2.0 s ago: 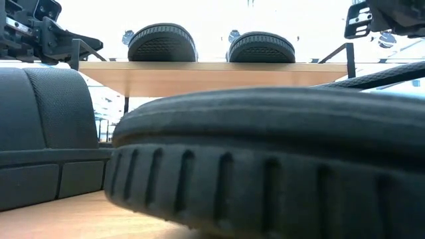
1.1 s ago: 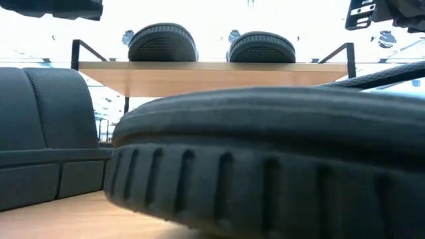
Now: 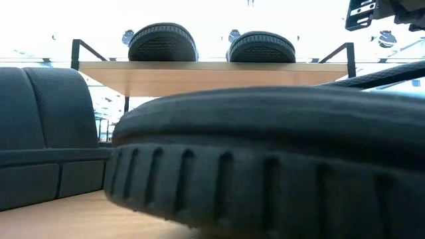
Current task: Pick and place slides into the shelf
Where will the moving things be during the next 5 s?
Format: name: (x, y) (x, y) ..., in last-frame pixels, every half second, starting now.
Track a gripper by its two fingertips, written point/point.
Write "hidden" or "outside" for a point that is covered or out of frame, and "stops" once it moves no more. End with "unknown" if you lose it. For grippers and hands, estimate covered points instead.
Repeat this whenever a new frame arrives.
black slide sandal with ribbed sole: (286, 156) (286, 156) (286, 153) (294, 129) (309, 128) (299, 82) (304, 59) (294, 78) (286, 110) (287, 123) (287, 128)
robot's left gripper: outside outside (325, 61)/(340, 118) (331, 51)/(340, 124) (321, 109)/(326, 157) (309, 85)/(309, 86) (290, 13)/(290, 13) (276, 75)/(276, 75) (275, 106)/(275, 106) (277, 104)/(277, 104) (272, 117)/(272, 117)

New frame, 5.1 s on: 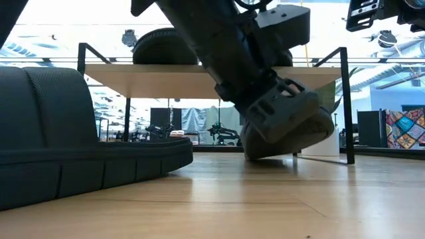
black slide sandal with ribbed sole: (287, 129) (289, 141) (290, 143) (291, 144) (290, 144) (287, 144) (285, 144) (282, 144) (283, 144) (287, 144) (292, 144)
robot's left gripper: (273, 120)/(273, 120) (277, 129)/(290, 140) (281, 95)/(309, 119) (317, 126)/(320, 129) (317, 138)/(317, 138) (282, 159)/(282, 159) (287, 141)/(287, 141) (247, 138)/(247, 138) (238, 139)/(238, 139) (256, 139)/(256, 139) (262, 151)/(262, 151)

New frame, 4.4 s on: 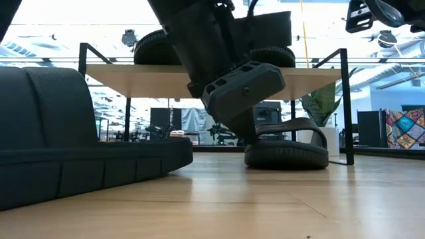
black slide sandal with ribbed sole: (286, 144) (291, 144) (295, 144) (299, 144) stops
robot's left gripper: (253, 140)/(253, 140) (266, 146)/(267, 146) (289, 109)/(289, 109) outside outside outside (109, 18)/(109, 18) (101, 66)/(101, 66) (100, 79)/(100, 79) (103, 78)/(103, 78) (104, 76)/(104, 76)
robot's right gripper: outside outside outside outside outside outside (326, 18)/(326, 18) (320, 49)/(320, 49) (324, 51)/(324, 51) (330, 53)/(330, 53) outside

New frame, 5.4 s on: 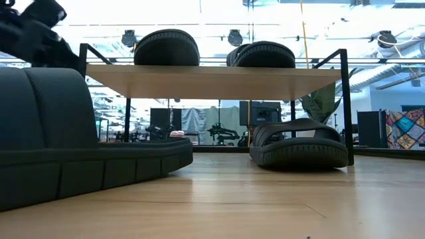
robot's left gripper: (101, 73)/(101, 73) (78, 37)/(78, 37) (77, 38)/(77, 38) (77, 39)/(77, 39) (76, 41)/(76, 41) outside outside (26, 50)/outside (22, 103)/outside (6, 98)/outside (25, 46)/outside

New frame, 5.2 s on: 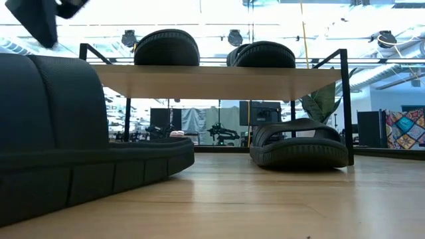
black slide sandal with wide strap: (78, 141) (78, 141) (78, 141) (78, 141) (70, 135) (61, 102) hidden hidden hidden hidden hidden
robot's left gripper: (39, 42)/outside (58, 66)/outside (61, 101)/outside (28, 106)/outside outside outside outside outside outside outside outside

